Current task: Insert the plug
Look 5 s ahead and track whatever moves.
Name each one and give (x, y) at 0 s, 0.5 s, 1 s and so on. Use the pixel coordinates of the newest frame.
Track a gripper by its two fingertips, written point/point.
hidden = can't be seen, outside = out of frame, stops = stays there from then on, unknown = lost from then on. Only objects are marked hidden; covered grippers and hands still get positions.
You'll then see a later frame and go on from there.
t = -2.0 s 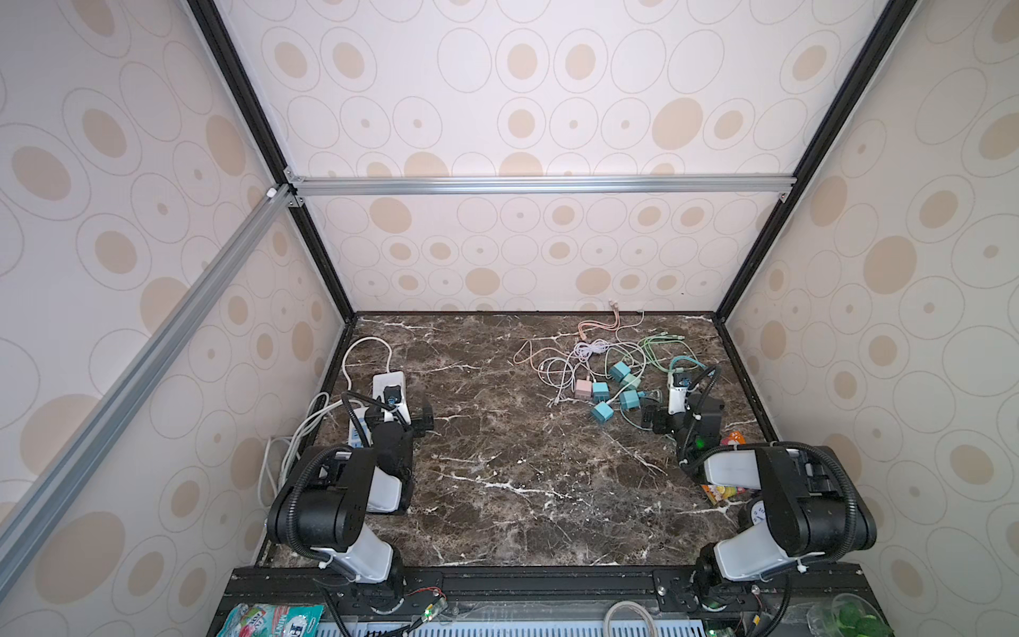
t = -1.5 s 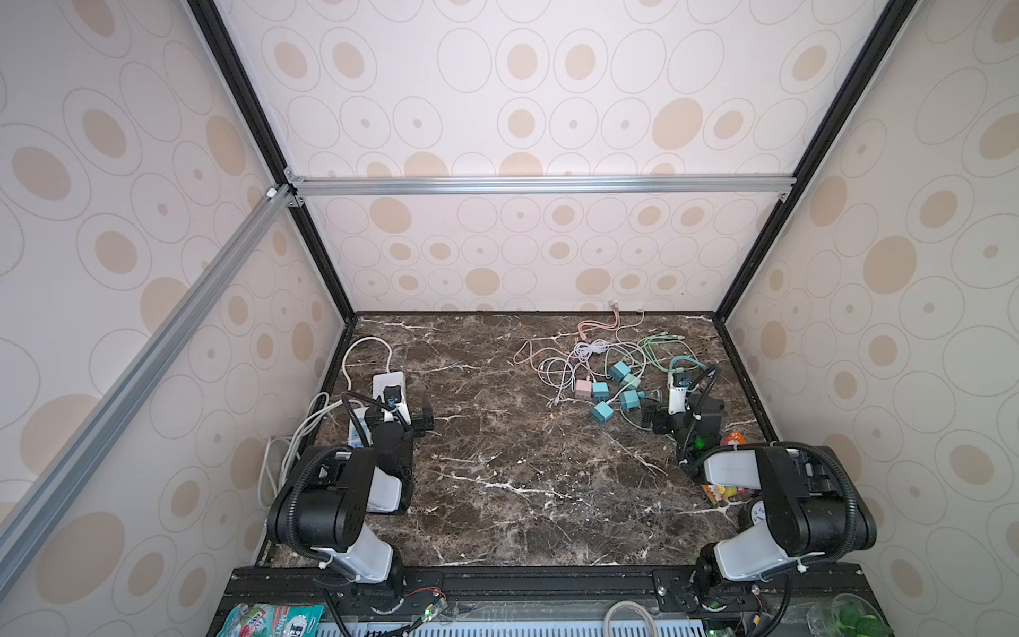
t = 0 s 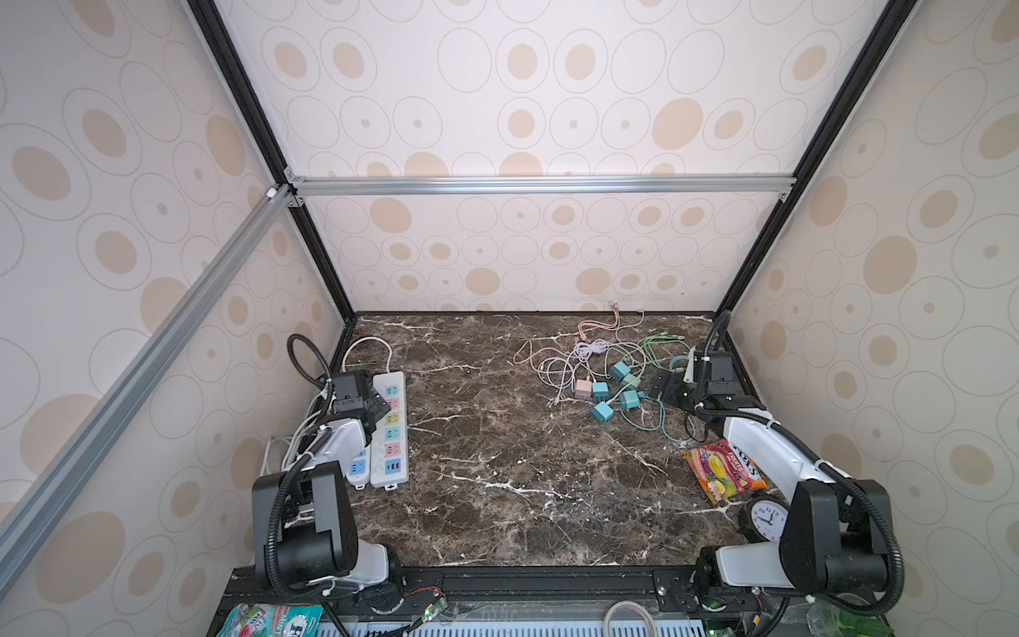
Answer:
long white power strip with multicoloured sockets: (388, 428) (398, 427) (407, 425) (432, 411) (449, 394) (452, 390) stops
short white power strip with blue sockets: (358, 447) (368, 445) (378, 443) (419, 439) (447, 423) (453, 418) stops
robot's left gripper: (338, 430)/(371, 403) (341, 449)/(369, 418) (365, 453)/(392, 424) (421, 452)/(450, 427) (469, 440)/(501, 421) (476, 411)/(514, 405) (418, 373)/(454, 362) (385, 368)/(408, 354) (386, 366)/(403, 355) (387, 370)/(398, 362) (394, 379)/(395, 379)
robot's right gripper: (654, 379)/(690, 393) (654, 383)/(690, 397) (653, 381)/(688, 395) (649, 381)/(683, 394) (646, 380)/(680, 393) (624, 378)/(656, 392) (574, 380)/(603, 393) (582, 375)/(615, 385) (596, 375)/(633, 383) (595, 381)/(632, 387) (592, 383)/(629, 388)

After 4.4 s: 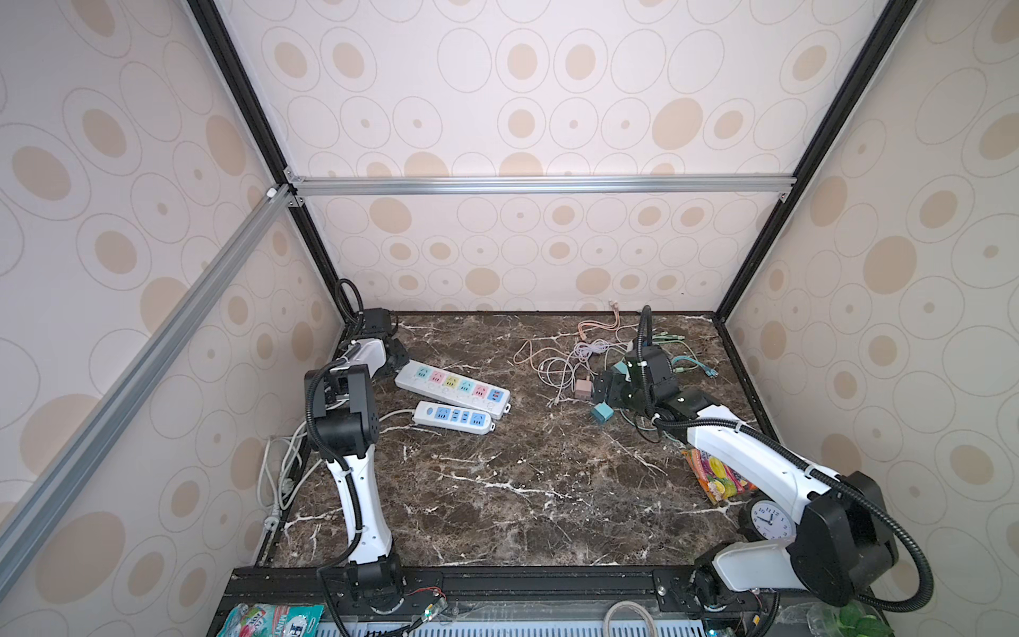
long white power strip with multicoloured sockets: (452, 390) (455, 390) (476, 405) (497, 421) (515, 432) stops
short white power strip with blue sockets: (454, 417) (454, 417) (469, 437) (476, 450) (479, 459) (479, 462) (479, 462) (481, 462) (491, 465) (506, 469) (530, 482)
robot's left gripper: (386, 368)/(399, 360) (393, 373)/(394, 372) (406, 411)/(407, 411) (426, 421)/(428, 420) (450, 425)/(452, 425) (429, 433)/(459, 417) (404, 446)/(430, 428) (402, 469)/(424, 449) (417, 470)/(432, 458) (448, 466)/(463, 458) (482, 474)/(497, 468)
robot's right gripper: (596, 380)/(633, 386) (592, 383)/(630, 388) (587, 385)/(623, 390) (555, 392)/(586, 394) (552, 394)/(584, 397) (564, 390)/(598, 391) (572, 388)/(608, 388) (573, 388)/(608, 388) (573, 388)/(608, 389) (578, 389)/(614, 390) (593, 385)/(631, 389)

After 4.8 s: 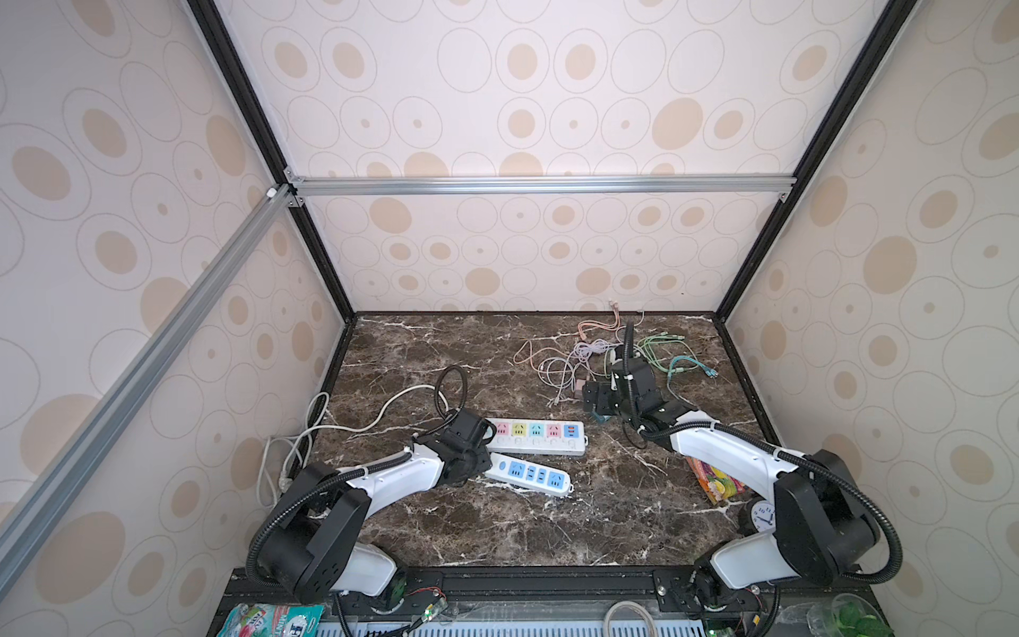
short white power strip with blue sockets: (527, 475) (536, 492) (544, 509) stops
robot's left gripper: (471, 467)/(486, 461) (497, 493)/(511, 488) (476, 503)/(497, 495) (499, 459)/(539, 457) (554, 406)/(590, 421) (560, 375)/(593, 392) (568, 370)/(598, 393) (597, 369)/(618, 399) (609, 362)/(623, 392) (590, 375)/(608, 401) (574, 350)/(602, 367)
robot's right gripper: (584, 387)/(621, 388) (604, 380)/(644, 381) (601, 383)/(641, 383) (601, 379)/(637, 382) (601, 380)/(637, 384) (603, 368)/(639, 371) (597, 355)/(634, 358) (605, 357)/(643, 360) (615, 349)/(654, 353) (622, 359)/(655, 367) (623, 365)/(653, 376)

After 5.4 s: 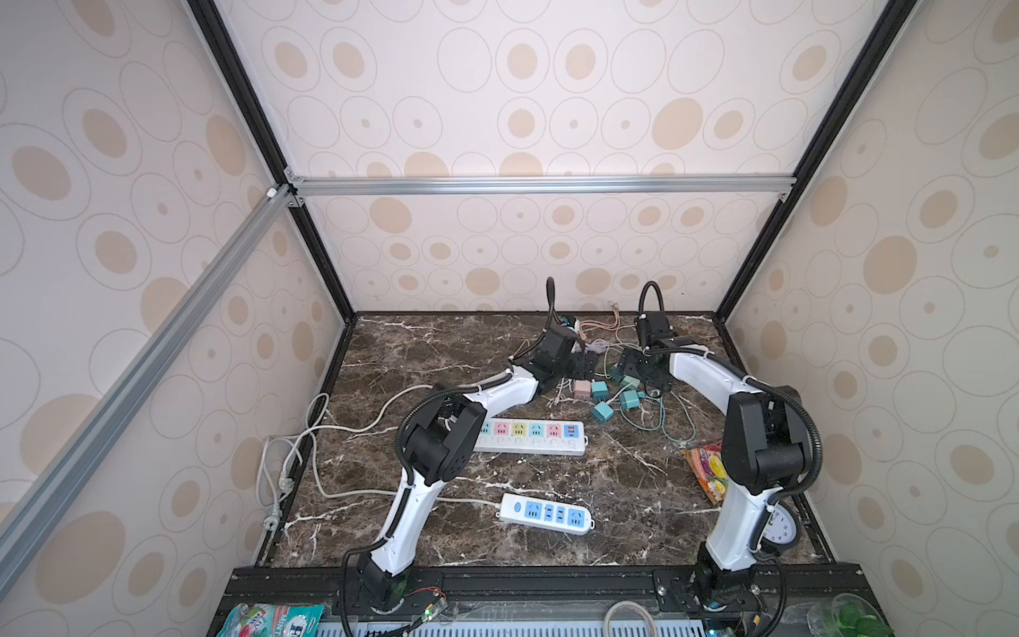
pink charger plug: (583, 389) hidden hidden hidden hidden hidden (602, 350) (609, 312) (618, 264) (610, 252) (568, 250)
robot's left gripper: (568, 356)/(599, 360) (585, 372)/(609, 377) (575, 383)/(596, 386) (573, 387)/(592, 391) (572, 392)/(587, 395) (572, 394)/(586, 398) (589, 368)/(604, 373) (597, 337)/(611, 342) (610, 275)/(623, 283) (605, 260)/(618, 268) (563, 256)/(577, 265)
robot's right gripper: (625, 366)/(656, 378) (627, 366)/(660, 379) (627, 368)/(660, 380) (627, 368)/(660, 380) (628, 370)/(661, 383) (637, 365)/(674, 379) (637, 355)/(675, 365) (586, 371)/(617, 361) (571, 363)/(599, 348) (573, 348)/(593, 340) (585, 309)/(587, 308)

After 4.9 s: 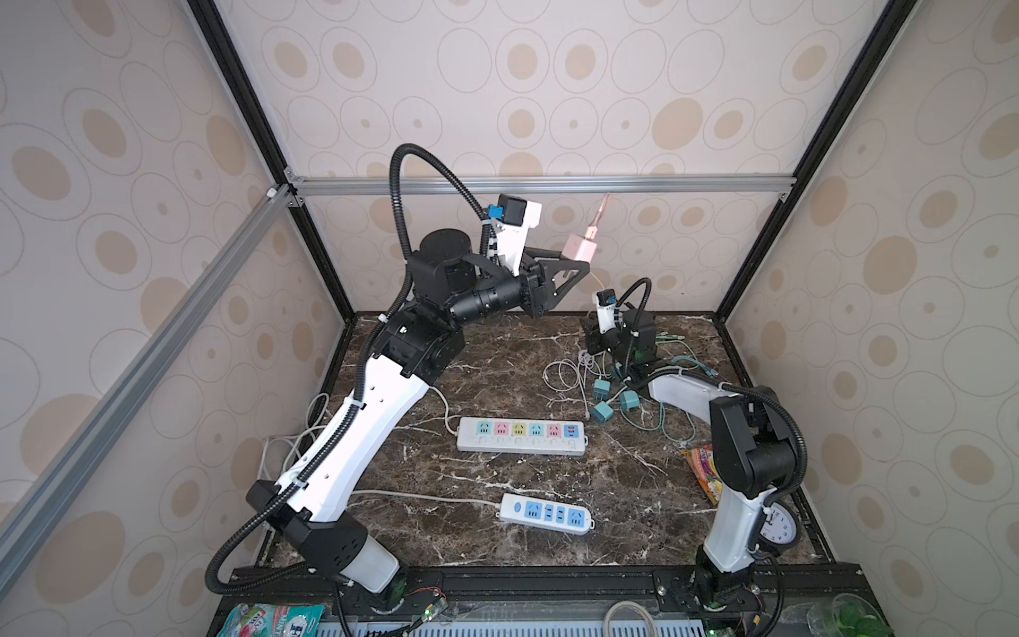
pink charger plug: (580, 248) (523, 256) (442, 217) hidden (476, 336) (485, 343) (500, 356) (515, 368) stops
robot's left gripper: (571, 258)/(585, 266) (518, 269)/(535, 272) (438, 242)/(457, 239) (386, 238)/(406, 234) (448, 338)/(464, 338) (488, 354)/(502, 361) (505, 358)/(515, 372) (515, 371)/(524, 387) (517, 369)/(525, 385) (518, 371)/(525, 387) (496, 365)/(520, 398)
robot's right gripper: (582, 317)/(589, 314) (588, 264)/(588, 264) (520, 253)/(520, 253) (489, 293)/(508, 284) (529, 328)/(564, 315) (543, 360)/(574, 348) (533, 367)/(558, 357) (526, 374)/(541, 366) (520, 376)/(528, 372) stops

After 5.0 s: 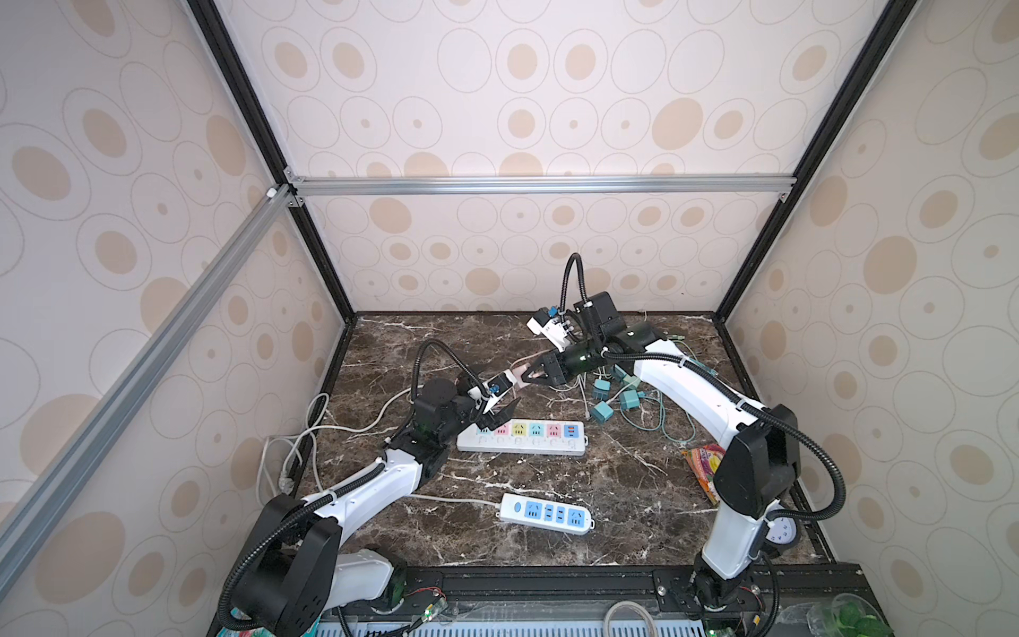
long white power strip with multicoloured sockets: (521, 435) (521, 435) (521, 435) (521, 435) (521, 435) (521, 435) (521, 435) (521, 435) (522, 435) (538, 439) (541, 440)
pink charger plug: (521, 373) (521, 373) (520, 373) (518, 378) (506, 397) hidden hidden hidden hidden hidden hidden
robot's left gripper: (496, 365)/(520, 398) (448, 371)/(488, 380) (432, 396)/(463, 385) (433, 390)/(435, 389) (355, 344)/(356, 343) (357, 348)/(358, 347) (359, 351)/(360, 350) (363, 353)/(364, 353) (364, 353)/(365, 353) (371, 358)/(372, 357) (377, 360)/(378, 359)
robot's right gripper: (522, 378)/(527, 375) (524, 374)/(529, 370) (524, 373)/(529, 369) (521, 380)/(525, 375) (498, 404)/(501, 396) (483, 410)/(485, 401) (477, 422)/(478, 412) (480, 427)/(480, 417) (482, 430)/(482, 421) (501, 436)/(501, 427) (504, 435)/(504, 426)

